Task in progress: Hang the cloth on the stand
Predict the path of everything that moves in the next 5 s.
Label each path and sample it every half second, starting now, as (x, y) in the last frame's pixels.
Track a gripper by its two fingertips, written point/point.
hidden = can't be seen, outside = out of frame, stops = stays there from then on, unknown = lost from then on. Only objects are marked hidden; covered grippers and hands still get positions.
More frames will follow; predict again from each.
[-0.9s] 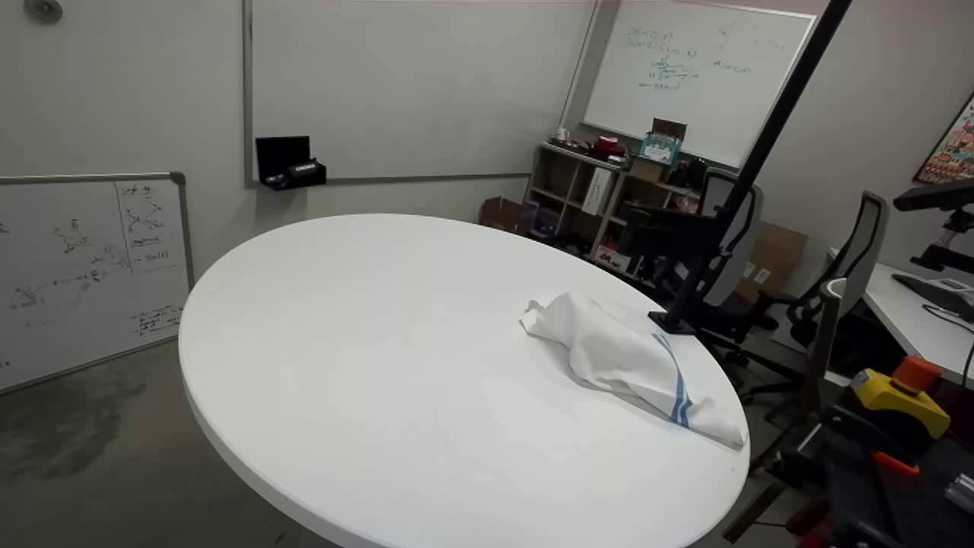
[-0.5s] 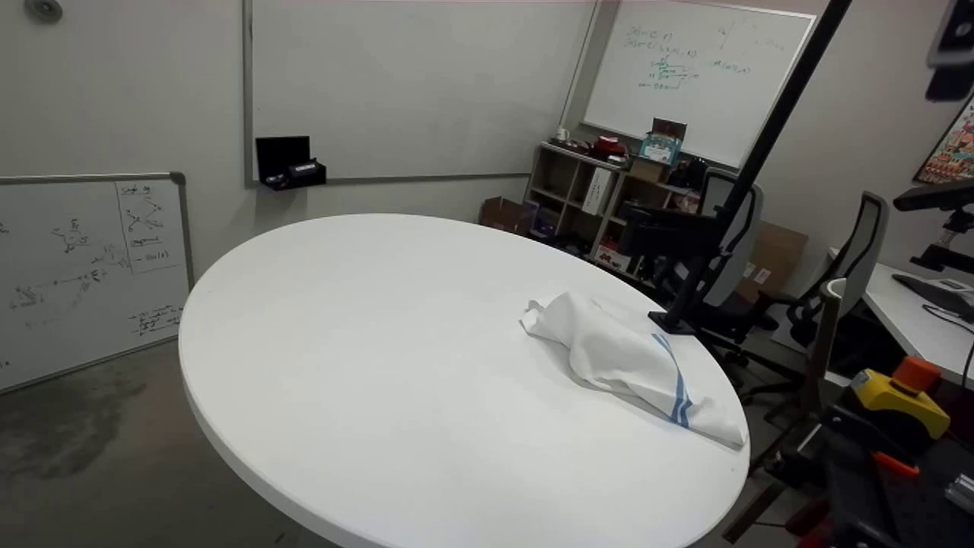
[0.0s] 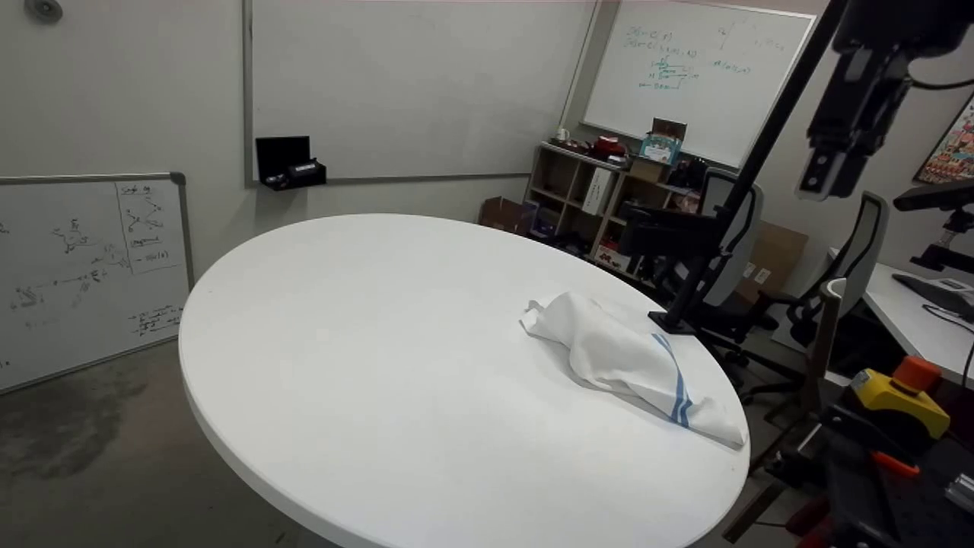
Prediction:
white cloth with blue stripes: (629, 361) (629, 361) (629, 361) (629, 361) (629, 361) (629, 361) (632, 364) (640, 367) (650, 367) (661, 316) (671, 256)
gripper: (832, 194)/(807, 198) (785, 239)/(753, 257) (748, 253)/(717, 277) (679, 274)/(646, 302) (630, 283)/(594, 316) (626, 313)/(589, 344) (623, 331)/(593, 355) (611, 346)/(603, 353) (625, 344)/(623, 346) (654, 279)/(651, 280) (686, 175)/(683, 174)

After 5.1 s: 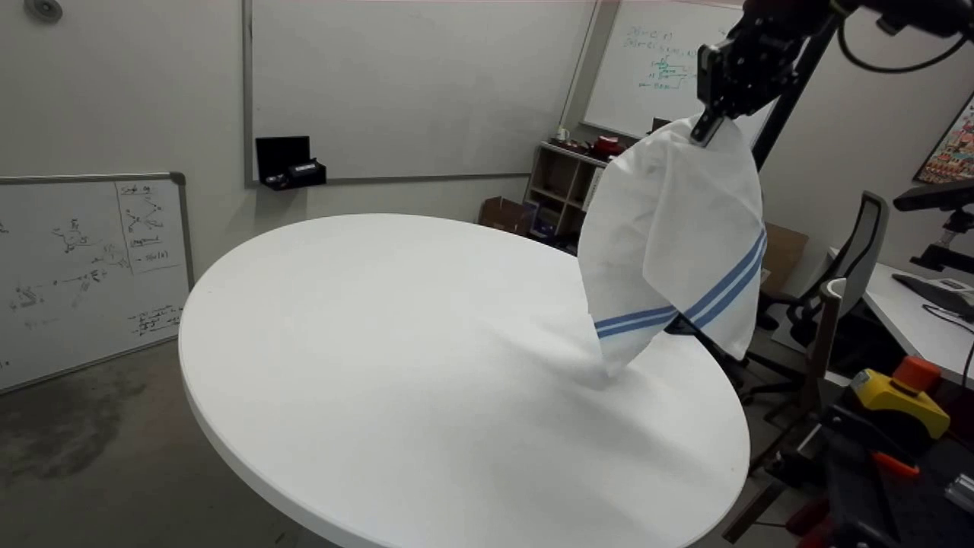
white cloth with blue stripes: (674, 241) (690, 163) (705, 86) (702, 52) (676, 72) (659, 109) (640, 171) (659, 213) (717, 246) (654, 314) (654, 314)
gripper: (699, 143)/(696, 143) (732, 32)/(729, 30) outside outside outside (678, 20)/(675, 19) (659, 77)/(657, 76) (691, 157)/(688, 156) (769, 193)/(759, 190) (824, 212)/(784, 200) (868, 215)/(821, 196)

